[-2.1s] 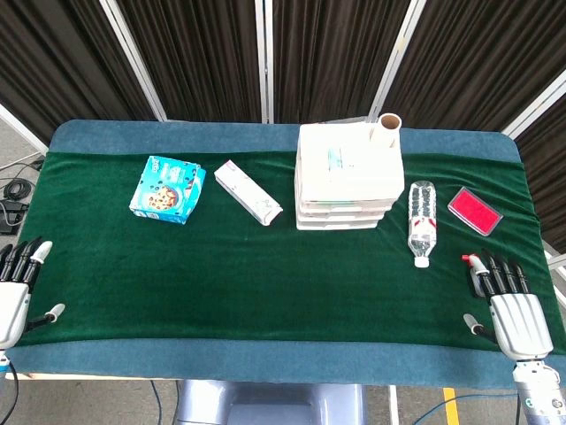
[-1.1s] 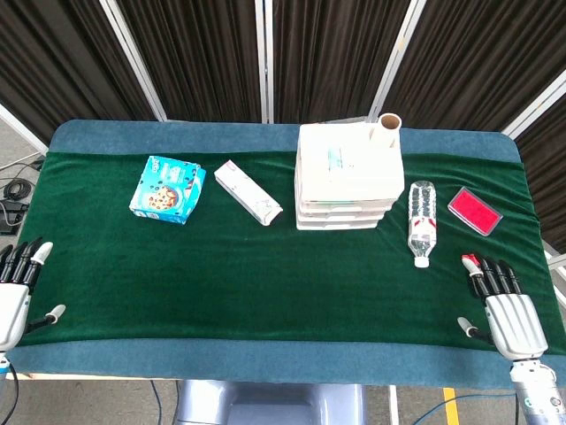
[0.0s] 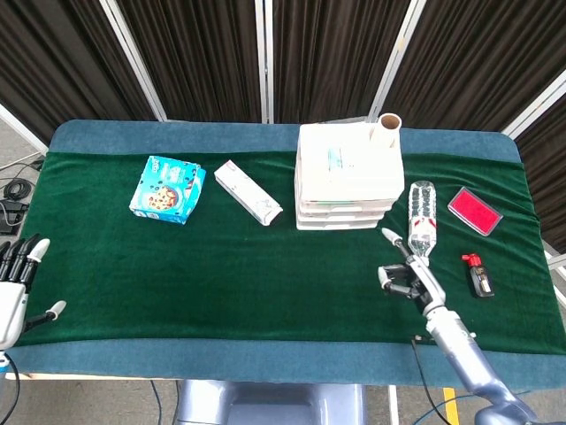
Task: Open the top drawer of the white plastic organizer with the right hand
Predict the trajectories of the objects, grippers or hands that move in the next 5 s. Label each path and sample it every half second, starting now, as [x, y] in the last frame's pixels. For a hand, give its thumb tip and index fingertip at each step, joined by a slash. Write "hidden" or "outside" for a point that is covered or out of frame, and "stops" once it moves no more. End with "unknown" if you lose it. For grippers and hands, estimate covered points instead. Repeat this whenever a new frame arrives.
clear plastic top drawer: [348, 175] [348, 175] [348, 175] [348, 175] [348, 175] [348, 178] [346, 183] [345, 188] [345, 191] stops
right hand: [381, 269]/[384, 230] [369, 260]/[371, 226] [359, 251]/[360, 219] [349, 242]/[352, 212] [341, 240]/[342, 210] [336, 239]/[345, 214] [333, 241]/[343, 220] [332, 246]/[342, 225] [333, 250]/[343, 228] [334, 254]/[346, 231] [340, 272]/[344, 231]

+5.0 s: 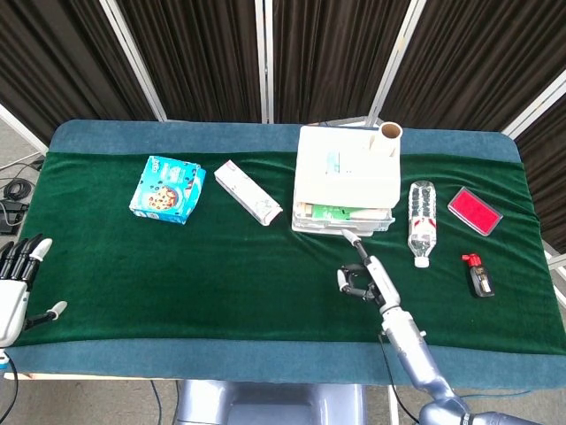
clear plastic top drawer: [345, 193] [345, 193] [345, 193] [345, 193] [345, 193] [345, 198] [345, 206] [345, 213] [346, 219] stops
right hand: [340, 272]/[344, 231] [347, 275]/[344, 237] [360, 254]/[357, 214] [363, 246]/[359, 210] [360, 244]/[356, 215] [359, 244]/[357, 221] [360, 246]/[358, 228] [363, 252]/[359, 234] [365, 256]/[361, 239] [365, 258]/[359, 235] [371, 260]/[366, 219]

